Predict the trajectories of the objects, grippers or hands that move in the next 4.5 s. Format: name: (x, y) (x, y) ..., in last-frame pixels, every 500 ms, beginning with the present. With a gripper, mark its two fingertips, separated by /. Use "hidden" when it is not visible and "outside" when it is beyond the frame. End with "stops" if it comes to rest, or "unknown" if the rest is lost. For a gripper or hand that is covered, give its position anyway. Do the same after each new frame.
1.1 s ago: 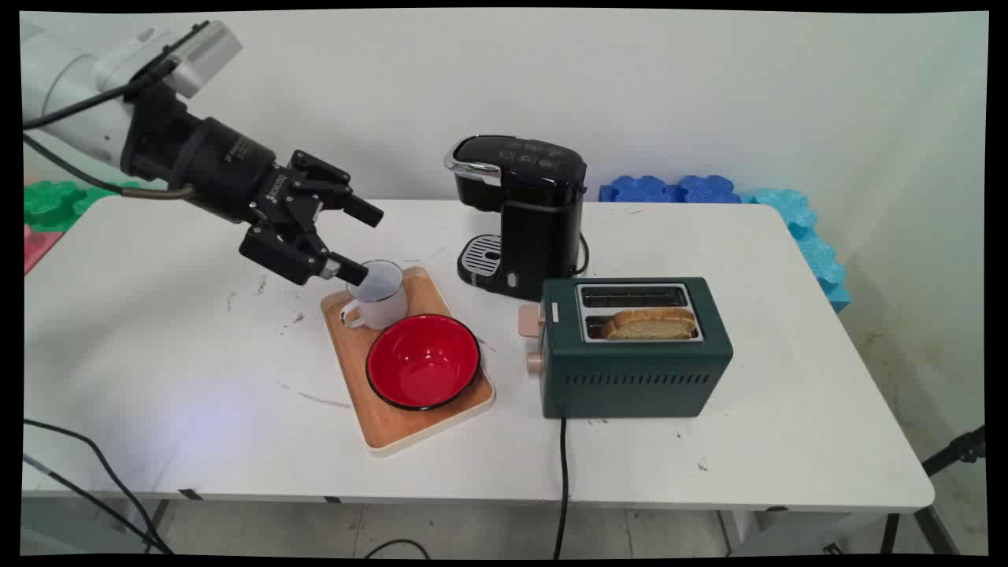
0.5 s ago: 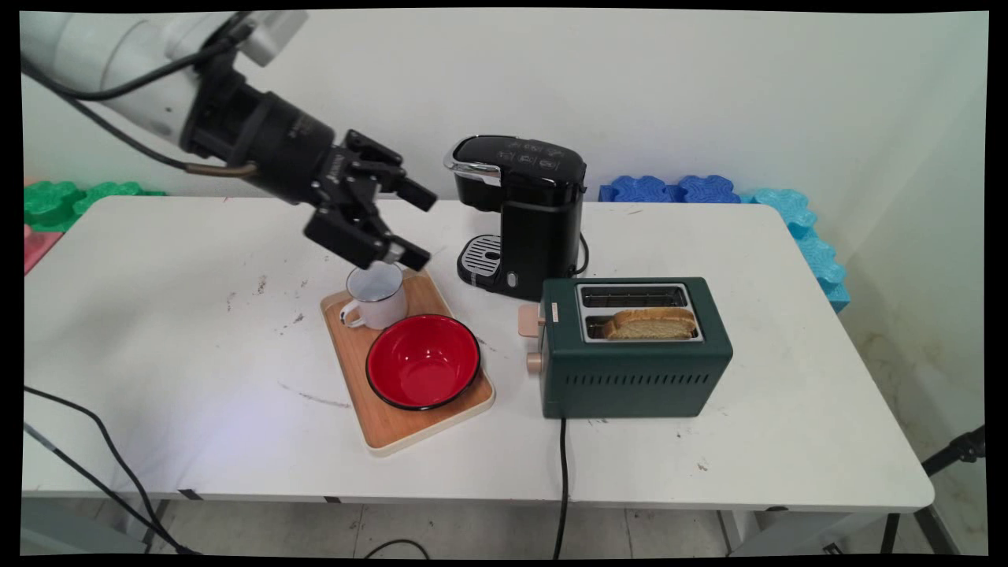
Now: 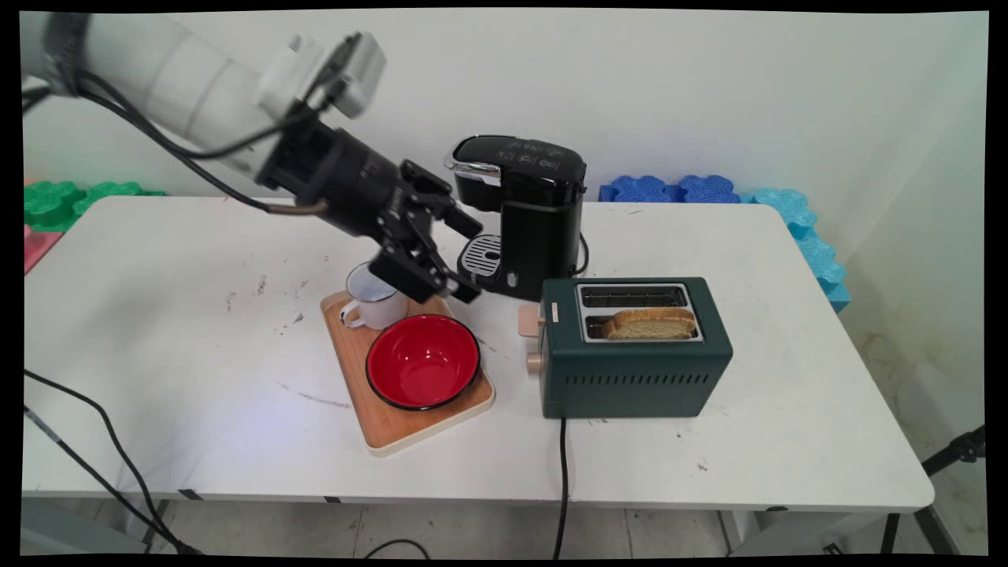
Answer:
peach toaster lever: (529, 320) (529, 320) (529, 320) (529, 320) (529, 321) (529, 325) (529, 331) (529, 335) stops
black robot gripper: (479, 230)/(477, 294) (509, 264)/(508, 314) (520, 298)/(517, 306) (527, 304)/(523, 311) (535, 310)/(530, 318) (538, 316)/(534, 323) (537, 322)/(533, 329) (537, 327)/(533, 333) stops

